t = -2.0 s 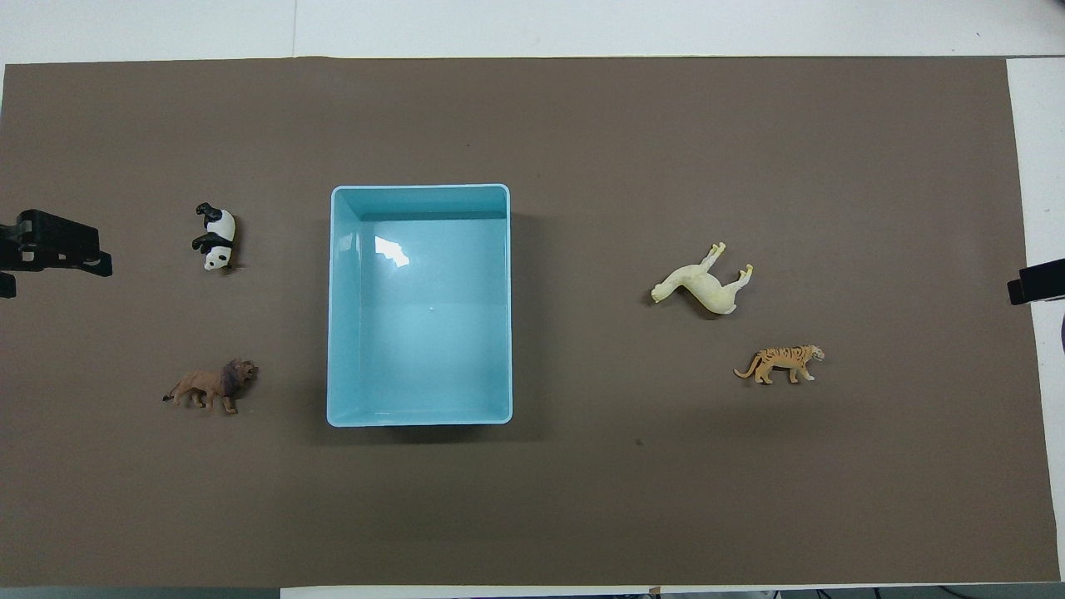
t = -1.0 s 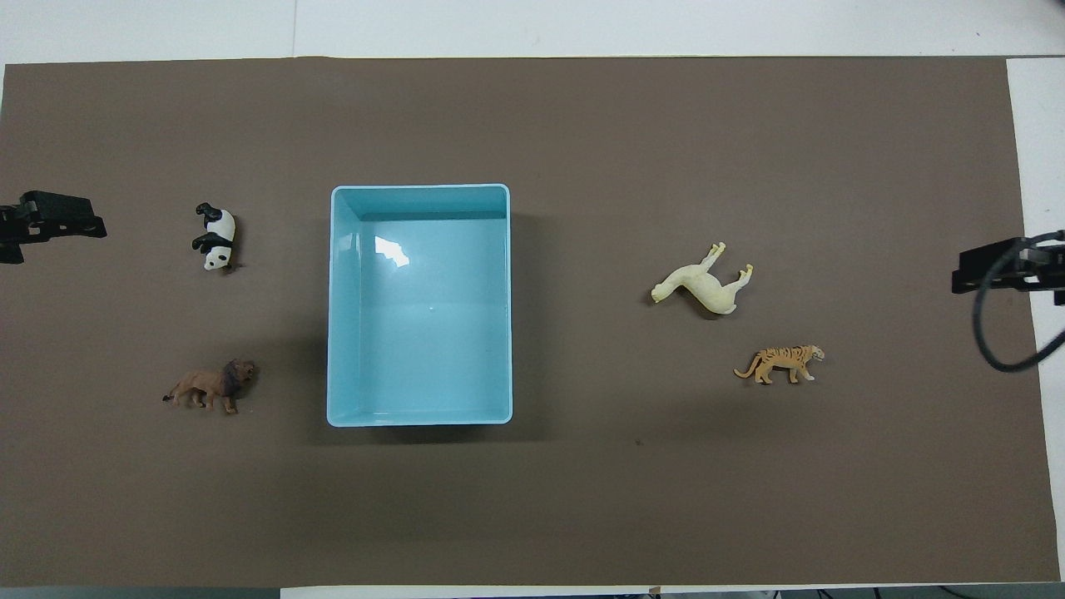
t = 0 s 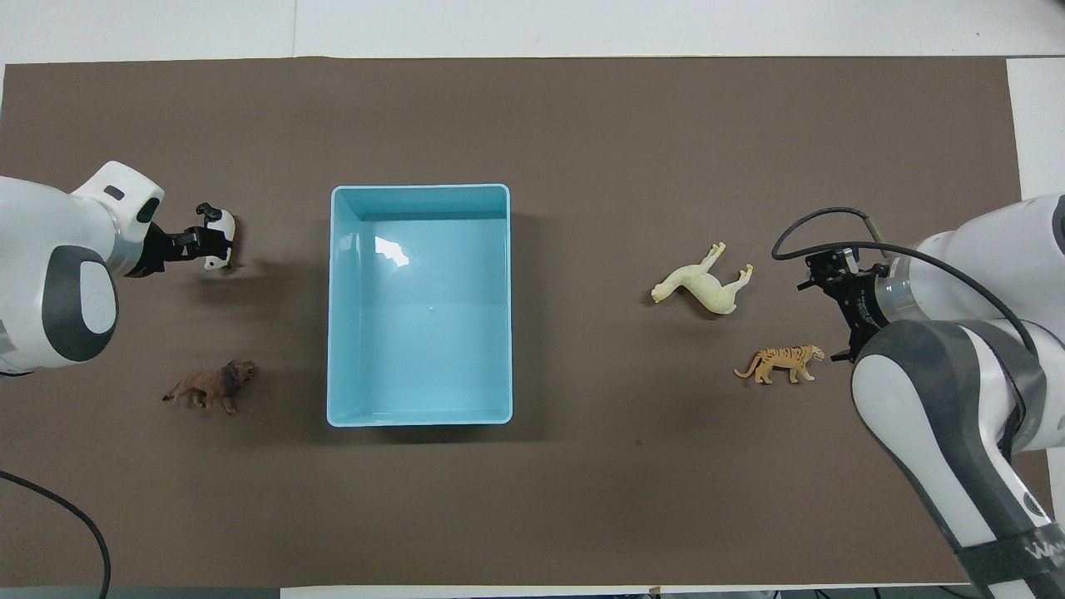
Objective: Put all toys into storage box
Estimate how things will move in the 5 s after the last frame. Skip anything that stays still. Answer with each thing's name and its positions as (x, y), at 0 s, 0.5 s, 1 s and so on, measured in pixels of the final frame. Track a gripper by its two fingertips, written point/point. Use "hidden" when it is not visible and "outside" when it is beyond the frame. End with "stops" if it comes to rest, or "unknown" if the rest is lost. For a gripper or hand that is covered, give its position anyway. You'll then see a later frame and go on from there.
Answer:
black and white toy panda: (215, 236) (215, 236) (215, 236) (210, 220) (208, 202) (424, 263) (483, 288) stops
orange toy tiger: (782, 363) (782, 363) (782, 363) (782, 363) (782, 363) (780, 363) (782, 368) (789, 373) (810, 328) (759, 293) (475, 307)
robot's left gripper: (216, 248)/(158, 262) (234, 254)/(180, 271) (232, 248)/(184, 264) (235, 245)/(213, 253) (264, 210)/(241, 224) (426, 265)/(401, 282) (334, 251)/(278, 294) (181, 312)/(118, 334) (223, 384)/(164, 392) (226, 399)/(167, 407) (228, 406)/(183, 412)
robot's right gripper: (835, 352)/(803, 288) (864, 353)/(828, 293) (824, 375)/(798, 314) (813, 376)/(791, 315) (801, 392)/(780, 334) (794, 399)/(775, 343) (790, 402)/(773, 350) (784, 377)/(777, 357) (816, 324)/(808, 303) (690, 257)/(681, 233) (461, 314)/(450, 284)

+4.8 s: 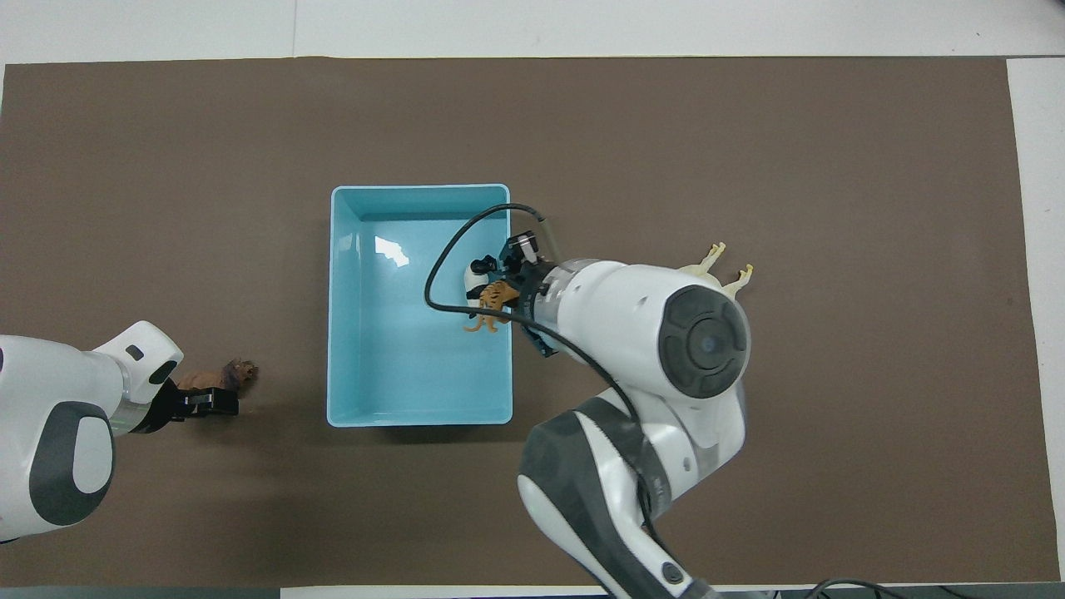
brown toy lion: (215, 386) (215, 386) (220, 386) (211, 374) (229, 311) (330, 252) (401, 272) (411, 285) stops
orange toy tiger: (499, 301) (426, 318) (412, 328) (404, 334) stops
robot's left gripper: (229, 404)/(179, 411) (224, 407)/(191, 411) (213, 409)/(205, 410) (203, 395)/(197, 396) (167, 321)/(160, 323) (336, 269)/(330, 272) (393, 280)/(372, 294) (263, 248)/(200, 288) (139, 288)/(58, 306) (117, 275)/(34, 289) (117, 274)/(34, 287)
robot's right gripper: (503, 301)/(495, 277) (471, 320)/(448, 260) (604, 272)/(563, 214) (724, 244)/(656, 226) (755, 233)/(702, 272) (733, 238)/(699, 292) (706, 259)/(676, 310) (716, 261)/(685, 312) (724, 266)/(695, 315) (732, 267)/(708, 305) (716, 273)/(700, 299)

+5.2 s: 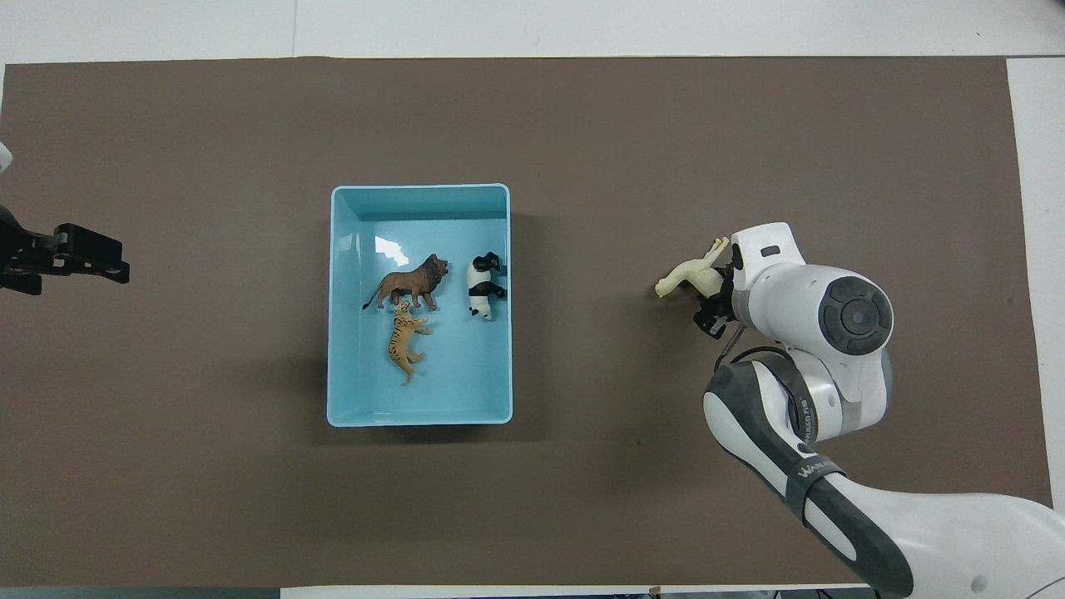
cream toy llama: (706, 276) (701, 236) (603, 238) (500, 276) (439, 293) (418, 296) hidden (444, 344) stops
robot's left gripper: (118, 271)/(35, 282) (124, 268)/(41, 276) (124, 260)/(40, 266) stops
robot's right gripper: (715, 273)/(700, 297) (712, 231)/(687, 252) (557, 301)/(523, 308) (484, 321)/(452, 325) (457, 324)/(424, 328) (445, 311)/(407, 316) (495, 283)/(420, 300) (673, 198)/(592, 219) (905, 231)/(814, 234) (1010, 249)/(917, 239) (1002, 258)/(913, 248)

